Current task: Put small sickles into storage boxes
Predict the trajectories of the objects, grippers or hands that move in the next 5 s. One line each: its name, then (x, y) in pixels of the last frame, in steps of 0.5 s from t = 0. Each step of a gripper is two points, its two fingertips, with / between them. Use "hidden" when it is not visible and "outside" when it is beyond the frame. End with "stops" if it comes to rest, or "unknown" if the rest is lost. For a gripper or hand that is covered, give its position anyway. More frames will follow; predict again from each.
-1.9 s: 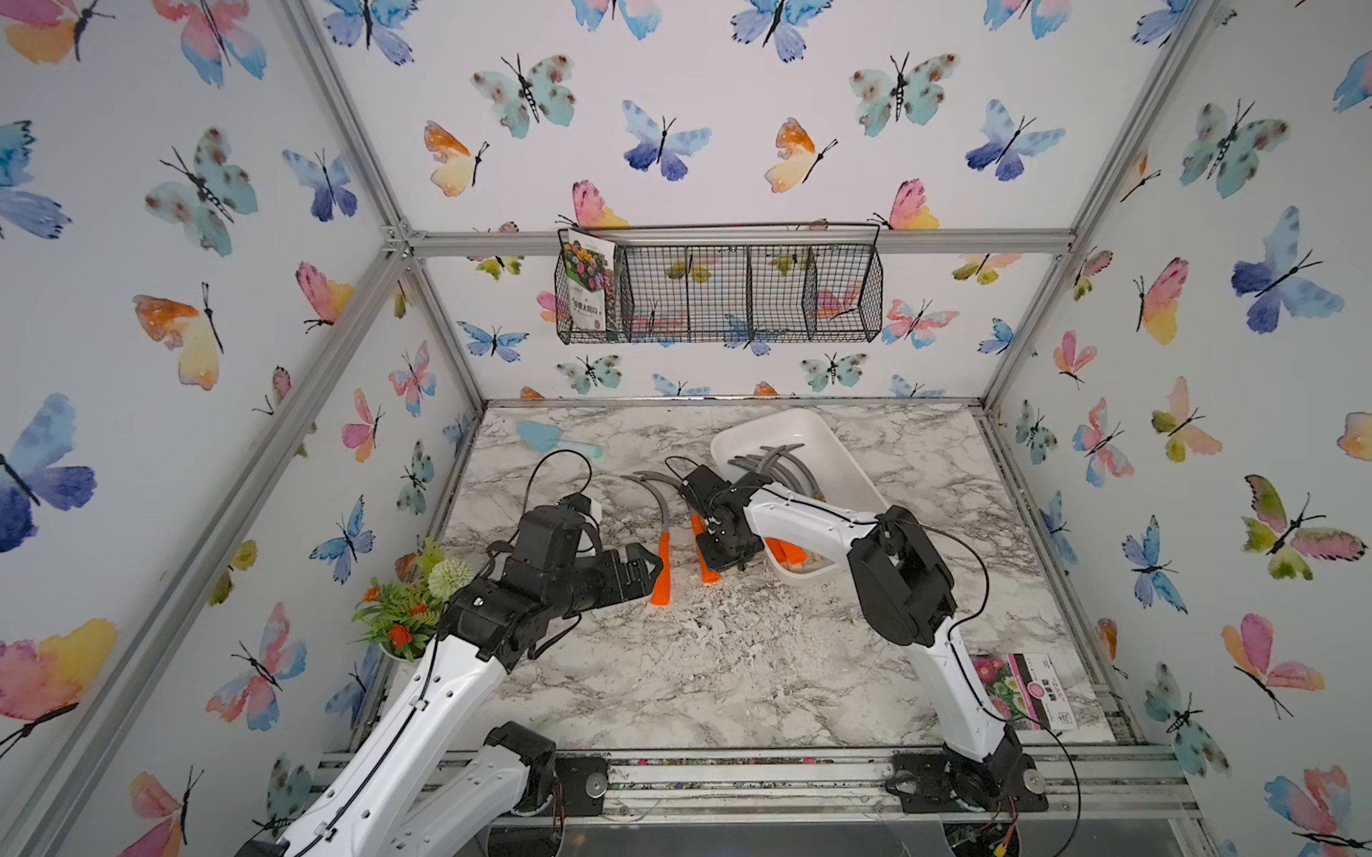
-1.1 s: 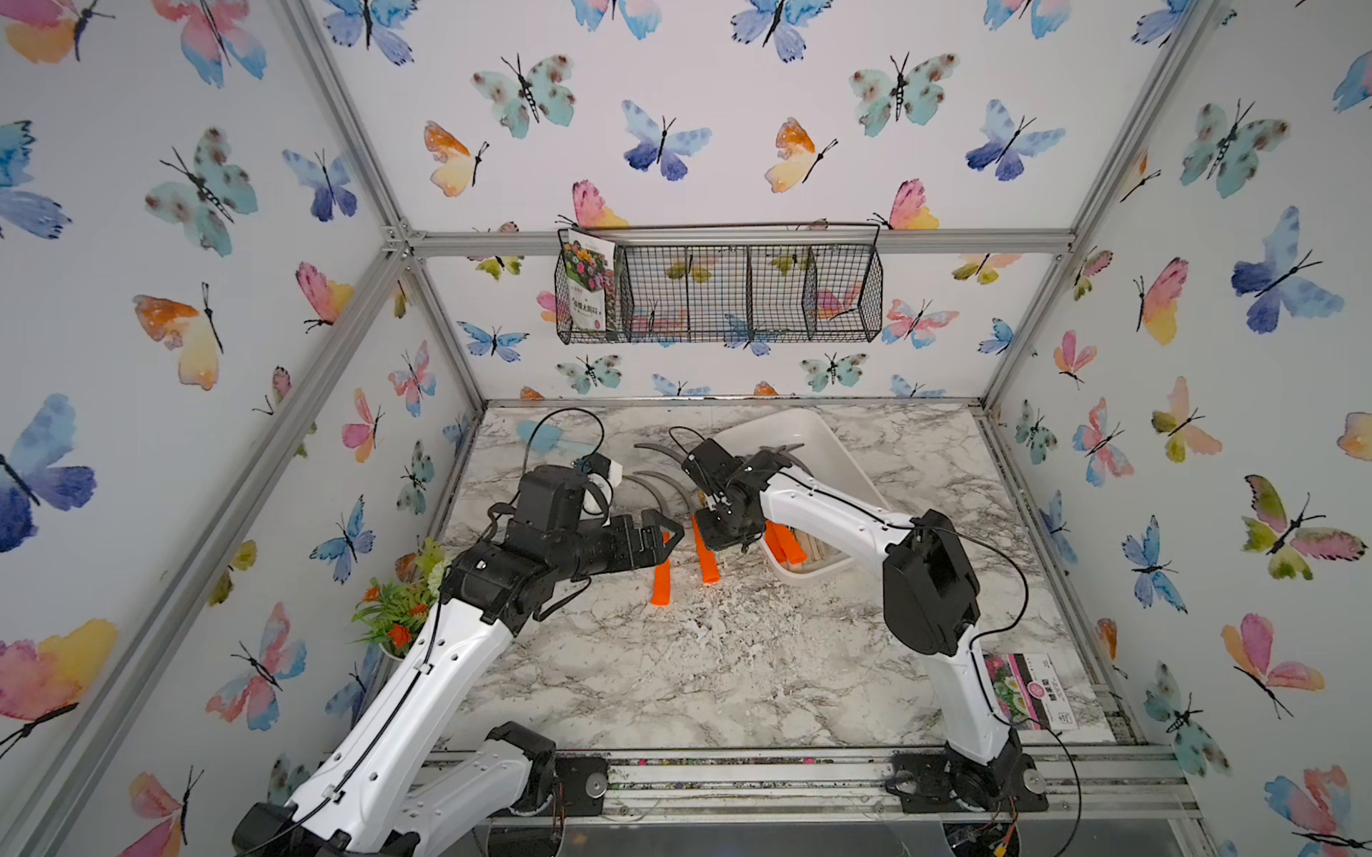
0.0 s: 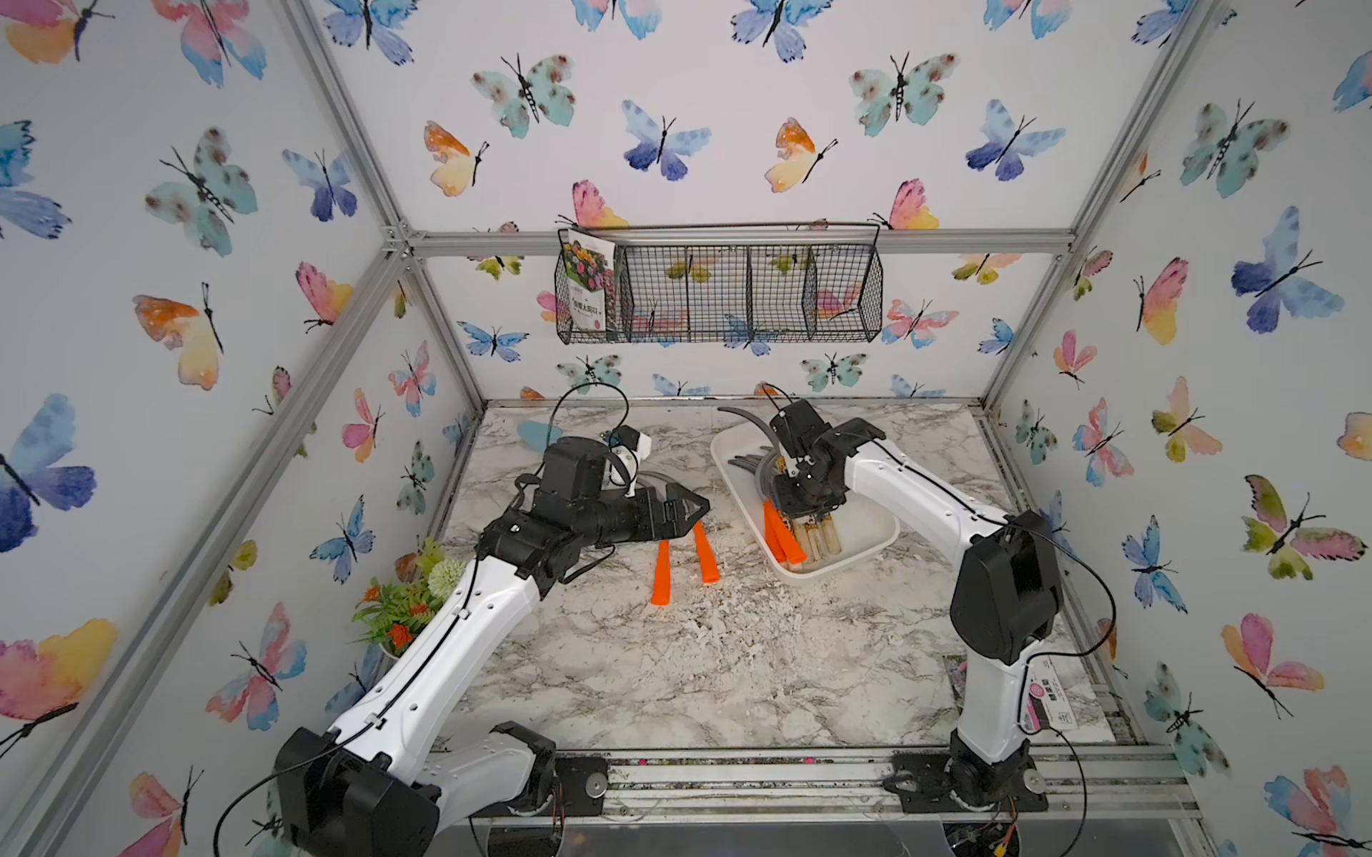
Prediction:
sickle with wooden handle: (776, 456) (810, 469) (820, 482) stops
robot's left gripper: (661, 510)/(706, 504) (675, 511)/(718, 507) (677, 519)/(720, 515) (677, 520)/(721, 516) (672, 524)/(717, 519) (655, 541)/(702, 537) (640, 568)/(689, 564) (626, 596)/(674, 588) (615, 610)/(664, 600) (607, 623)/(656, 612) (607, 627)/(657, 615)
robot's right gripper: (792, 505)/(802, 503) (825, 521)/(835, 519) (837, 524)/(849, 523) (820, 510)/(853, 508) (808, 493)/(857, 493) (783, 498)/(833, 499) (741, 514)/(792, 511) (708, 538)/(760, 531) (692, 555)/(736, 546) (698, 566)/(723, 560) (701, 568)/(713, 565)

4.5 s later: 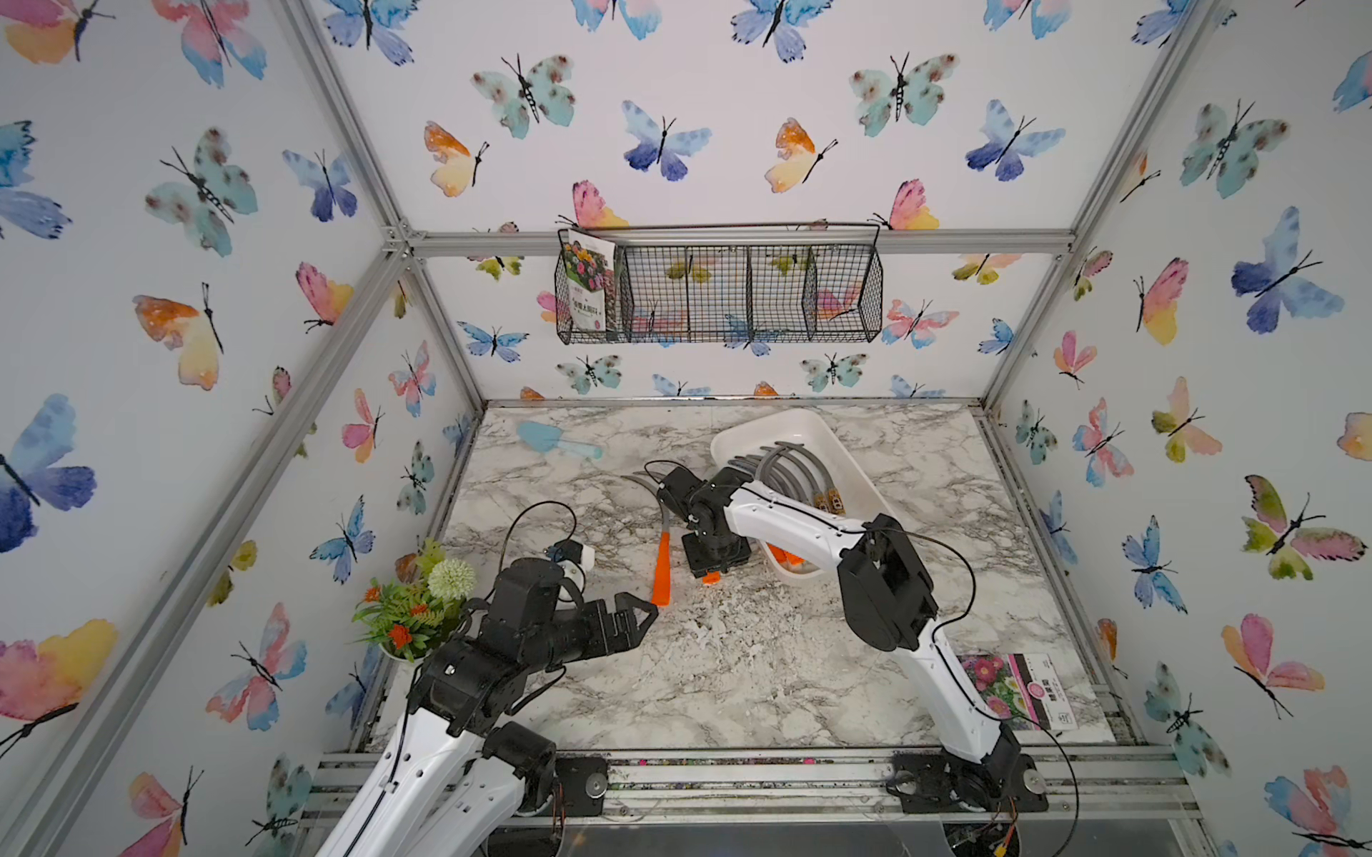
sickle with orange handle: (690, 521) (690, 521) (690, 521) (694, 519) (698, 518) (701, 516) (701, 515) (704, 505) (715, 485) (761, 461) (799, 479)
robot's left gripper: (607, 623)/(656, 612) (607, 627)/(657, 615) (607, 624)/(657, 612) (612, 613)/(663, 602) (613, 612)/(663, 601) (614, 609)/(664, 599) (618, 607)/(668, 596) (624, 593)/(673, 583) (637, 577)/(685, 568) (665, 554)/(711, 547) (694, 545)/(740, 542)
robot's right gripper: (698, 566)/(723, 560) (701, 568)/(713, 565) (702, 562)/(712, 559) (704, 562)/(721, 557) (707, 557)/(725, 552) (711, 560)/(724, 556) (714, 561)/(727, 557) (717, 548)/(730, 543) (727, 530)/(741, 526) (781, 515)/(795, 512) (819, 530)/(833, 528)

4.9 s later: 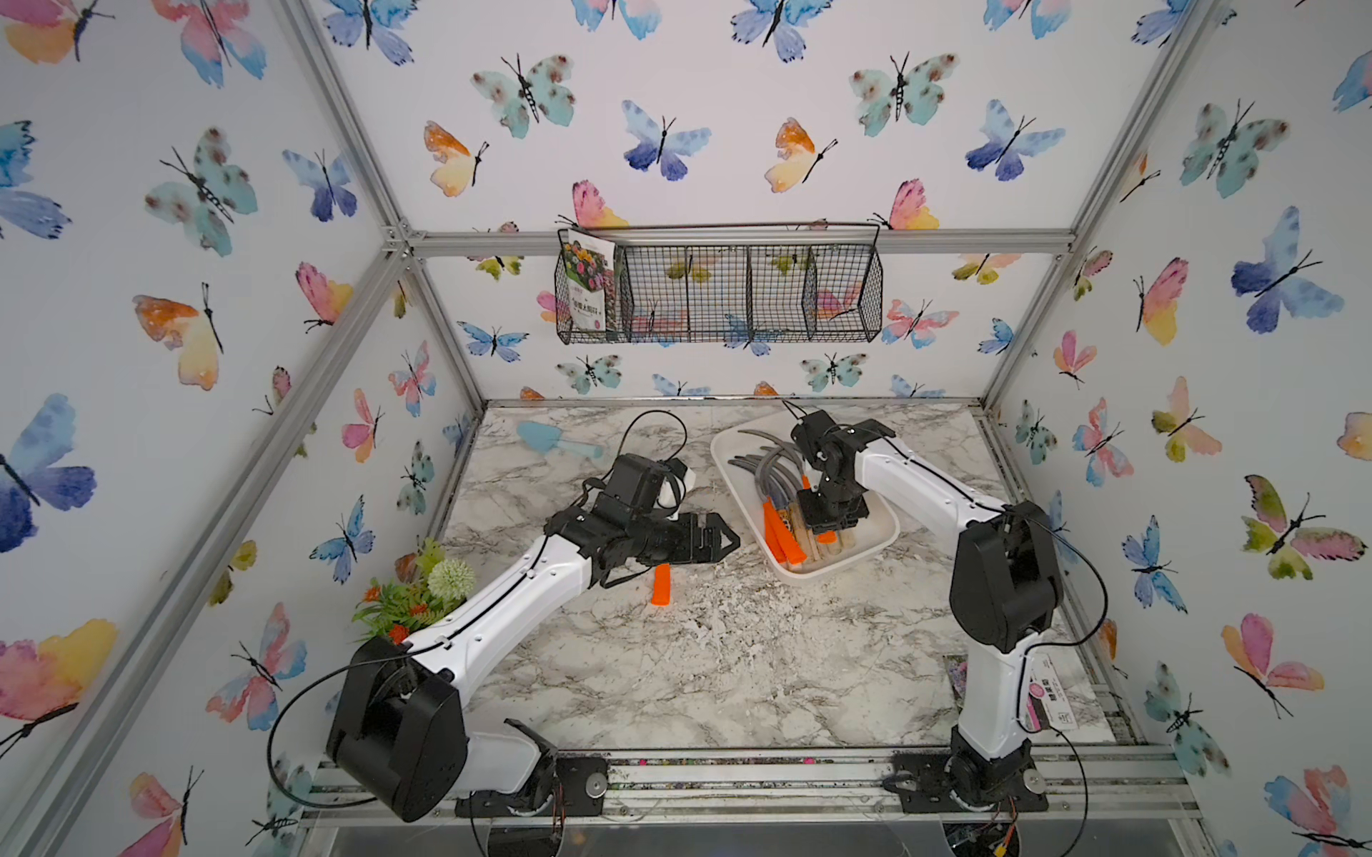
robot's left gripper: (690, 546)/(737, 542) (697, 546)/(744, 542) (696, 550)/(742, 546) (690, 544)/(737, 541) (640, 555)/(696, 548) (631, 572)/(668, 568) (643, 583)/(674, 582) (654, 584)/(675, 584) (659, 581)/(673, 581) (666, 572)/(680, 571) (673, 554)/(687, 553)
robot's right gripper: (815, 528)/(829, 526) (820, 531)/(833, 529) (813, 533)/(840, 529) (796, 505)/(846, 502) (768, 510)/(818, 506) (733, 551)/(780, 538) (739, 567)/(787, 555) stops

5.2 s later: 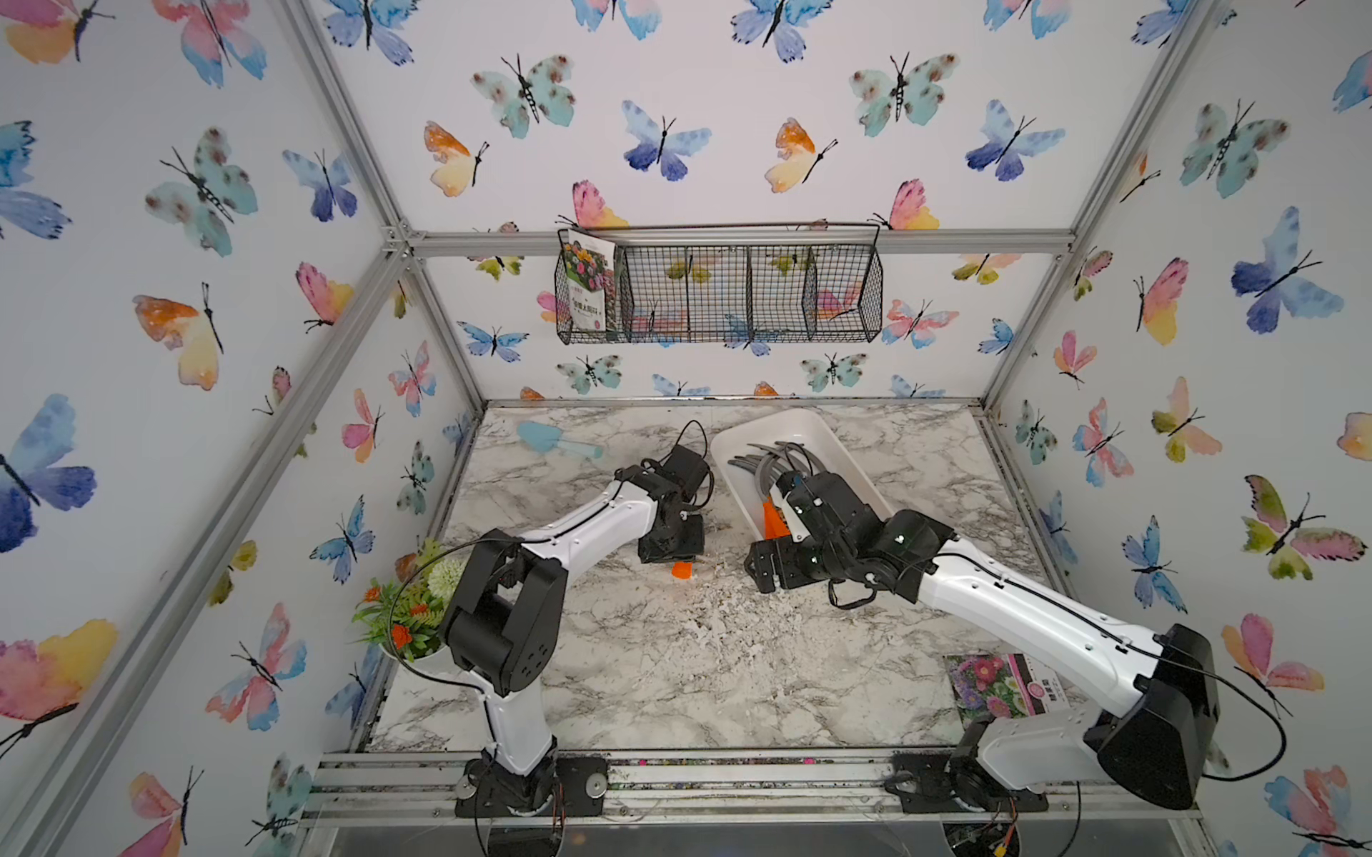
sickle with orange handle: (671, 518) (658, 542) (658, 542) (658, 542) (658, 542) (661, 541) (669, 529) (676, 528) (690, 523) (726, 496) (755, 491)
robot's left gripper: (674, 556)/(688, 555) (665, 585)/(678, 584) (658, 569)/(693, 572) (639, 569)/(671, 573) (647, 580)/(657, 581) (652, 581)/(663, 582) (661, 569)/(671, 570) (665, 572)/(676, 572) (684, 563)/(695, 564) (721, 530)/(732, 529) (764, 529)/(772, 527)
robot's right gripper: (745, 563)/(796, 553) (748, 564)/(799, 553) (749, 564)/(800, 553) (752, 568)/(803, 556) (754, 568)/(805, 555) (755, 568)/(806, 555) (754, 568)/(806, 555) (754, 569)/(805, 556) (759, 566)/(811, 553) (788, 548)/(841, 540) (818, 527)/(872, 526)

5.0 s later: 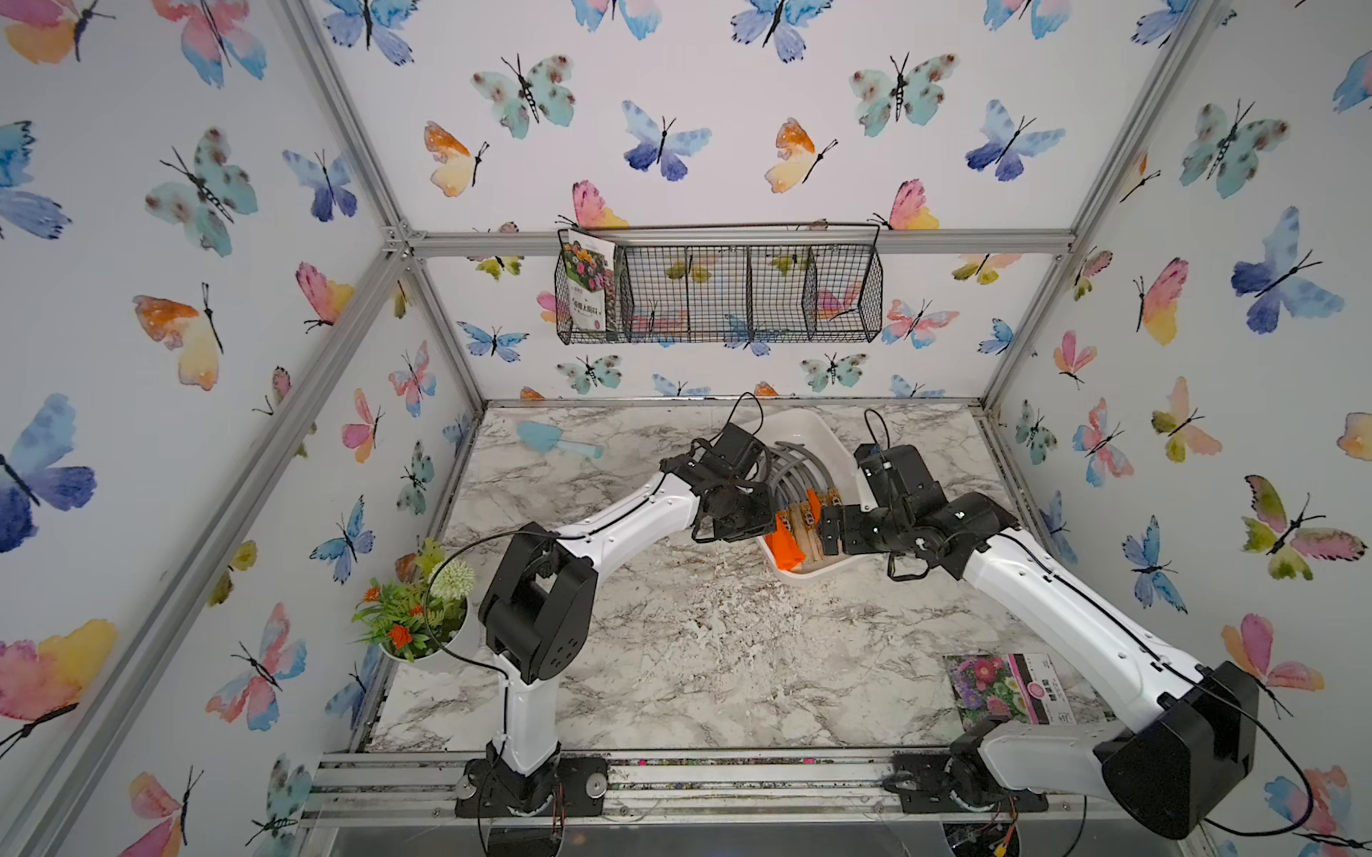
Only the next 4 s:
robot's left gripper: (767, 528)/(775, 526) (788, 518)/(800, 513) (743, 528)/(792, 518) (641, 550)/(693, 541) (559, 560)/(613, 545) (522, 532)/(575, 516) (519, 535)/(573, 525) (527, 547)/(583, 542) (522, 532)/(578, 526)
robot's right gripper: (820, 526)/(873, 525) (825, 523)/(879, 523) (824, 542)/(877, 540) (839, 539)/(891, 540) (886, 535)/(940, 542) (905, 516)/(958, 528) stops

